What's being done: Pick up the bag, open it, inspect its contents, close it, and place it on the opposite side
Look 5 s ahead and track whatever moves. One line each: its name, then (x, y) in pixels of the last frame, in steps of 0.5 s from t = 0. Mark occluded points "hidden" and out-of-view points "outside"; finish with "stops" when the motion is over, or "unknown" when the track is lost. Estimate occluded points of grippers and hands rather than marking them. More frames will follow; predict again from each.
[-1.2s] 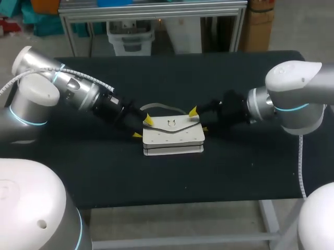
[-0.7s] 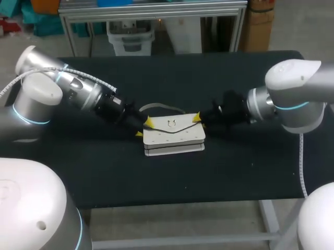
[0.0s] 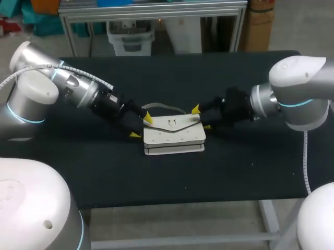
white handbag: (173, 133) (173, 133) (173, 133) (171, 133) (169, 133) (174, 129) (190, 121) (195, 119) (214, 109) (233, 99) (249, 92)
robot's left gripper: (143, 127) (141, 126) (132, 123) (124, 122) (119, 121) (113, 115) (104, 107) (103, 105) (94, 102) (89, 99) (89, 98)
robot's right gripper: (200, 120) (202, 118) (203, 125) (201, 129) (199, 131) (200, 126) (221, 115) (223, 114) (242, 104) (260, 96) (277, 86)

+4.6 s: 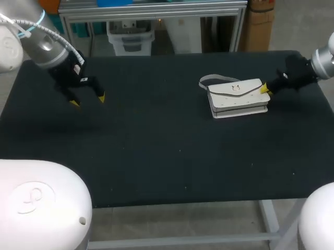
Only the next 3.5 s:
white handbag: (237, 97) (253, 91) (264, 87) (274, 84) (279, 81) (281, 78) (285, 75) (282, 73)
robot's left gripper: (89, 99) (88, 98) (78, 90) (70, 82) (71, 81) (68, 79) stops
robot's right gripper: (264, 92) (280, 85) (292, 82) (303, 79) (307, 78) (313, 74) (310, 71) (312, 68)

